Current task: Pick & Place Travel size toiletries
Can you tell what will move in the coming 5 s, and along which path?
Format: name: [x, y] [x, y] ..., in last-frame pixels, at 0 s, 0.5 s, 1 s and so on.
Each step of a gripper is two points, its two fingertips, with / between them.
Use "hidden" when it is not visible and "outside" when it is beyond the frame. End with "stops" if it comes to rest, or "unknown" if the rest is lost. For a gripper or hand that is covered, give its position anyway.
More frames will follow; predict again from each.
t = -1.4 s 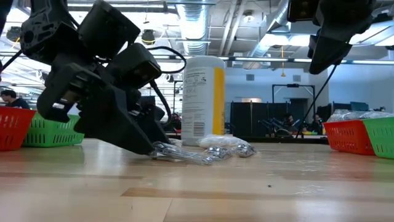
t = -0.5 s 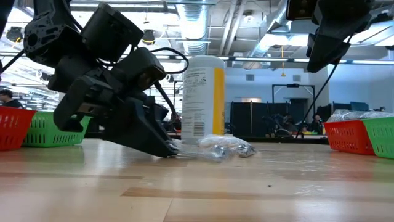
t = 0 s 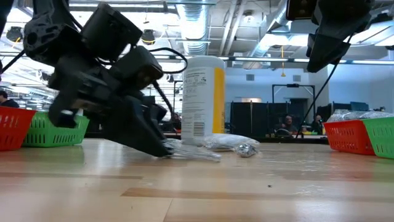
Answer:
clear-wrapped slim toiletry packet: [191, 151] [198, 110] [206, 69] [217, 34] [237, 39] [258, 48] [265, 45] [266, 44] [266, 50] [297, 74] [358, 74]
robot's left gripper: [162, 162]/[159, 162] [177, 103]/[174, 102] [190, 64]/[189, 62] [204, 42]/[203, 39] [220, 51]/[220, 50] [244, 56]/[244, 55] [253, 49]/[253, 47] [252, 49]/[253, 47] [252, 49]/[253, 44] [249, 57]/[251, 53] [248, 59]/[250, 55]
robot's right gripper: [314, 63]/[311, 73] [309, 60]/[305, 70] [298, 46]/[293, 58] [280, 42]/[277, 53] [273, 46]/[270, 57] [271, 48]/[269, 58] [271, 48]/[268, 57] [269, 52]/[267, 57] [273, 58]/[272, 62] [305, 81]/[304, 84] [377, 74]/[376, 78]

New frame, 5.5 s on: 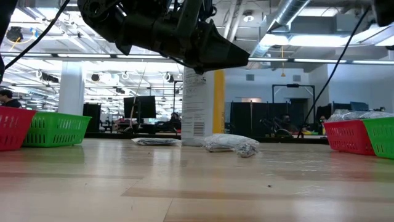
robot's left gripper: [248, 61]/[249, 58] [247, 64]/[248, 60] [245, 68]/[247, 65] [238, 85]/[239, 83] [216, 117]/[218, 114] [212, 121]/[214, 119] [207, 141]/[210, 140] [209, 149]/[213, 149] [210, 147]/[218, 146] [215, 140]/[225, 137] [217, 150]/[227, 148]
robot's right gripper: outside outside outside outside outside [371, 96]/[373, 98] [345, 95]/[346, 97] [329, 94]/[330, 96] [328, 94]/[329, 96] stops

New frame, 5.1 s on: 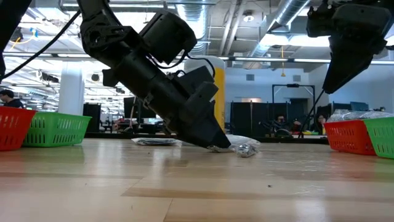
clear-wrapped toiletry packet: [228, 148] [228, 148] [231, 142] [241, 116] [252, 91] [263, 75] [270, 61] [272, 53] [271, 52] [271, 53] [276, 60]
robot's left gripper: [217, 150]/[228, 149] [216, 151]/[225, 151] [216, 152]/[218, 152] [224, 118]/[226, 117] [239, 87]/[240, 85] [243, 83]/[244, 80] [249, 69]/[251, 67] [257, 56]/[258, 53] [257, 56]/[258, 52] [256, 58]/[258, 53] [242, 36]/[245, 28]
robot's right gripper: [325, 92]/[326, 94] [322, 91]/[323, 93] [322, 91]/[323, 93] [312, 85]/[312, 88] [299, 79]/[299, 83] [289, 64]/[286, 70] [281, 63]/[279, 69] [278, 59]/[275, 63] [279, 60]/[278, 62] [279, 61]/[277, 62] [286, 68]/[285, 69]

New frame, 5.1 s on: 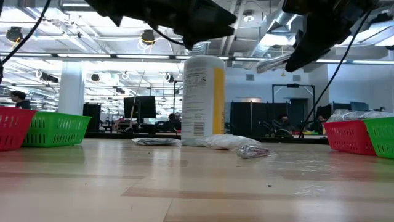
clear-wrapped toiletry packet: [278, 62] [311, 75] [374, 84] hidden hidden hidden hidden hidden hidden hidden hidden
clear-wrapped dark toiletry packet: [254, 152] [254, 152] [254, 152] [254, 152] [254, 152] [254, 152] [254, 152] [254, 152] [254, 152] [254, 152] [264, 152]
robot's left gripper: [235, 32]/[237, 23] [214, 44]/[215, 36] [213, 46]/[214, 38] [213, 45]/[214, 37] [213, 45]/[214, 37] [211, 49]/[211, 40] [213, 58]/[214, 50] [228, 76]/[231, 67] [242, 105]/[249, 98] [238, 117]/[246, 111] [255, 145]/[265, 142]
robot's right gripper: [288, 70]/[287, 71] [319, 80]/[319, 81] outside outside outside outside outside outside [381, 96]/[380, 97] [357, 94]/[355, 96] [347, 95]/[345, 96]

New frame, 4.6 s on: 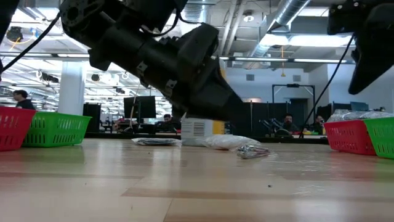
clear-wrapped dark toiletry packet: [254, 152] [266, 152] [276, 152] [278, 152] stops
robot's left gripper: [239, 119]/[247, 112] [257, 152]/[268, 150] [259, 131]/[269, 129] [259, 131]/[268, 130] [248, 142]/[256, 143] [236, 100]/[242, 96] [211, 90]/[214, 85] [209, 90]/[212, 85] stops
robot's right gripper: [353, 94]/[351, 95] [347, 95]/[346, 96] [346, 94]/[344, 95] [320, 64]/[314, 71] [300, 91]/[293, 93] [285, 121]/[274, 118] [292, 148]/[278, 143] [291, 147]/[275, 142] [286, 147]/[270, 141] [287, 169]/[271, 162] [284, 170]/[277, 168]

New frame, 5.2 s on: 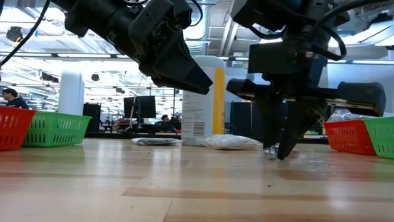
clear-wrapped dark toiletry packet: [280, 152] [295, 137] [314, 118] [347, 94] [377, 85] [393, 94] hidden hidden hidden hidden hidden
robot's right gripper: [283, 168]/[276, 166] [288, 143]/[282, 142] [308, 125]/[303, 125] [329, 90]/[324, 90] [381, 92]/[374, 92] outside outside outside/[392, 109] [309, 91]/[306, 91] [276, 114]/[274, 112] [266, 142]/[263, 138]

